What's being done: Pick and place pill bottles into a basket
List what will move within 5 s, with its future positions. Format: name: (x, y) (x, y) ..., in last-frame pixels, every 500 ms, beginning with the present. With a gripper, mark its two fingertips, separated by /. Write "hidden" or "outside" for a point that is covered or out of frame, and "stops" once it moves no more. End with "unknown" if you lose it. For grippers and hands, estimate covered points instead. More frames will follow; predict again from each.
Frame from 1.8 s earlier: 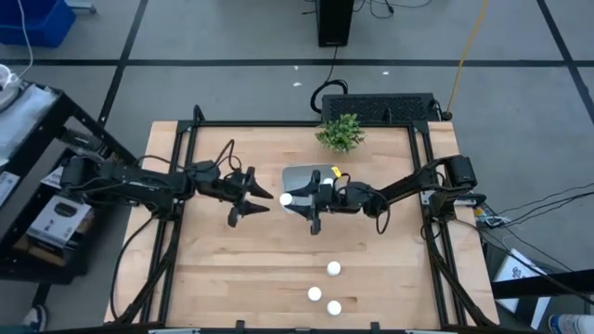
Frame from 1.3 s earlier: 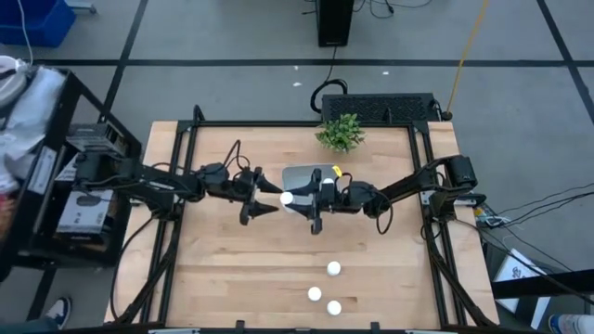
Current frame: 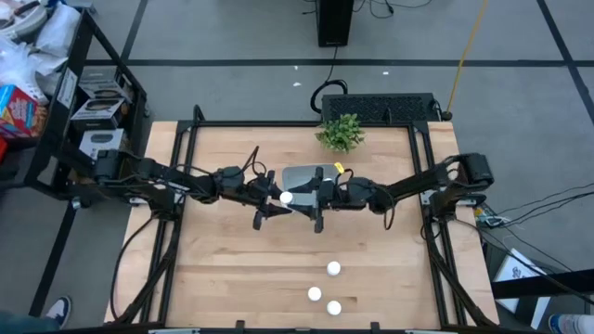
white pill bottle: (288, 200) (288, 204) (288, 204) (288, 205) (288, 206) (290, 202) (295, 190) (301, 178) stops
robot's left gripper: (294, 201)/(292, 211) (293, 205)/(291, 215) (293, 206)/(290, 215) (293, 206)/(290, 216) (293, 207)/(290, 216) (291, 201)/(289, 215) (283, 201)/(280, 218) (272, 191)/(265, 210) stops
robot's right gripper: (288, 204)/(288, 191) (294, 193)/(296, 182) (286, 201)/(288, 190) (285, 211)/(286, 199) (282, 210)/(283, 202) (287, 207)/(288, 199) (291, 189)/(294, 181) (295, 176)/(298, 170) stops

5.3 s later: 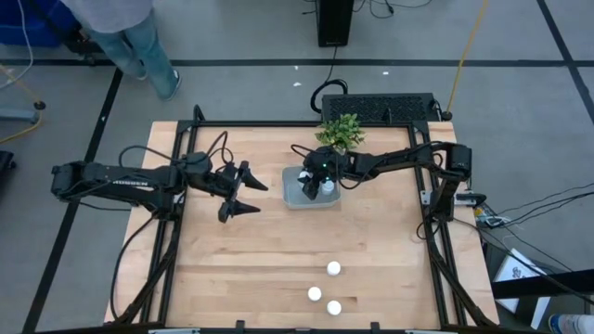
white pill bottle: (333, 269) (333, 269) (333, 269) (333, 269) (334, 268) (337, 266) (347, 261) (355, 256) (364, 270) (374, 284) (381, 299)
robot's left gripper: (268, 190)/(260, 210) (268, 187)/(262, 207) (269, 187)/(265, 206) (274, 185)/(269, 204) (274, 189)/(268, 208) (275, 188)/(269, 207) (274, 184)/(271, 204) (274, 186)/(271, 206) (274, 186)/(271, 206) (280, 188)/(277, 208) (284, 190)/(279, 209)
robot's right gripper: (298, 178)/(302, 170) (296, 174)/(301, 165) (304, 198)/(306, 187) (320, 251)/(321, 239) (330, 266)/(332, 253) (332, 271)/(334, 256) (338, 264)/(341, 250) (345, 264)/(353, 253) (349, 266)/(355, 255) (374, 284)/(377, 270) (385, 301)/(387, 289)

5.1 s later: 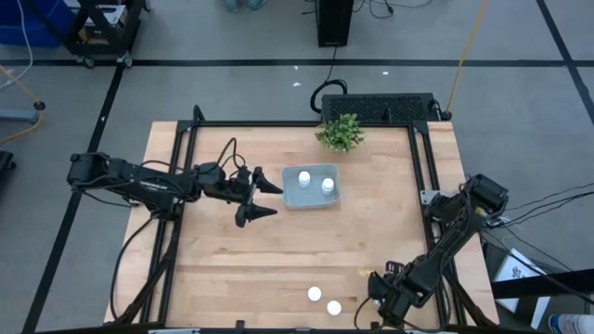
white pill bottle: (382, 302) (374, 291) (356, 267) (348, 249) (345, 237) (340, 235) (335, 243) (339, 266) (344, 291) (344, 306) (341, 304)
robot's right gripper: (385, 304)/(386, 291) (379, 301)/(382, 289) (353, 275)/(356, 265) (340, 253)/(344, 243) (336, 236)/(341, 228) (331, 233)/(336, 226) (327, 244)/(333, 232) (326, 249)/(328, 235) (351, 281)/(350, 268) (348, 315)/(349, 298) (342, 310)/(347, 294)

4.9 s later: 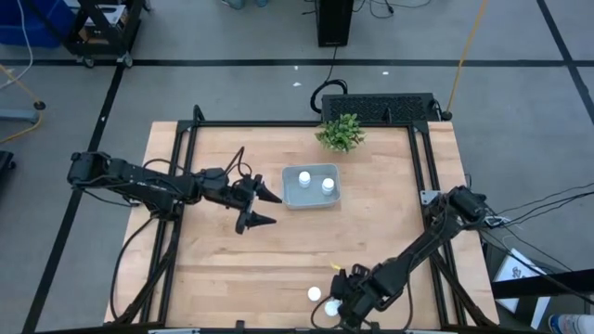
white pill bottle: (341, 304) hidden hidden hidden hidden (334, 258) (331, 247) (332, 237) stops
robot's right gripper: (342, 312)/(347, 296) (339, 311)/(343, 294) (344, 309)/(346, 293) (358, 303)/(357, 286) (356, 294)/(356, 283) (334, 271)/(336, 261) (322, 248)/(326, 238) (326, 233)/(330, 224) (322, 233)/(325, 225) stops

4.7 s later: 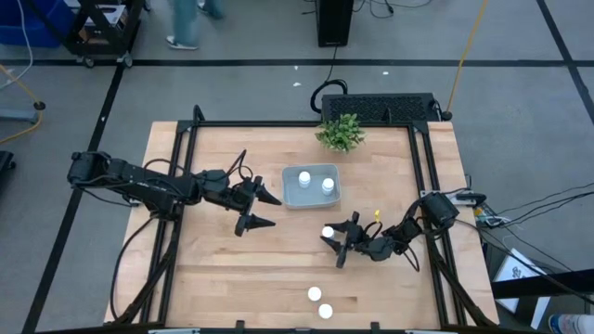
white pill bottle: (329, 234) (330, 235) (331, 236) (332, 237) (333, 237) (333, 237) (333, 237) (332, 237) (327, 230) (321, 221) (315, 195)
robot's right gripper: (320, 235)/(324, 225) (320, 236)/(324, 224) (324, 232)/(327, 218) (332, 238)/(336, 221) (329, 242)/(333, 225) (330, 241)/(335, 224) (328, 241)/(332, 225) (327, 238)/(329, 228) (327, 237)/(328, 229) (315, 221)/(317, 213) (309, 194)/(311, 186)

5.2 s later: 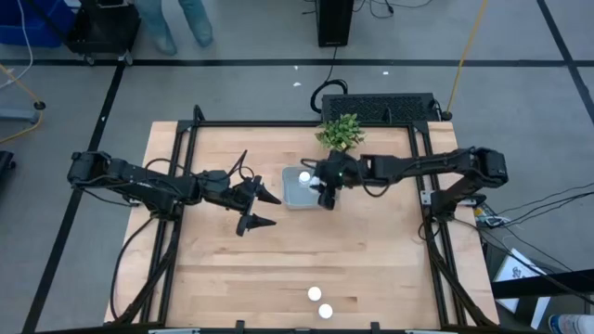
robot's right gripper: (310, 185)/(313, 177) (310, 185)/(312, 177) (310, 183)/(312, 176) (310, 183)/(312, 175) (309, 184)/(312, 174) (309, 176)/(313, 165) (309, 218)/(309, 205) (310, 275)/(309, 259) (300, 320)/(293, 303) (305, 306)/(306, 291) (318, 296)/(323, 276)

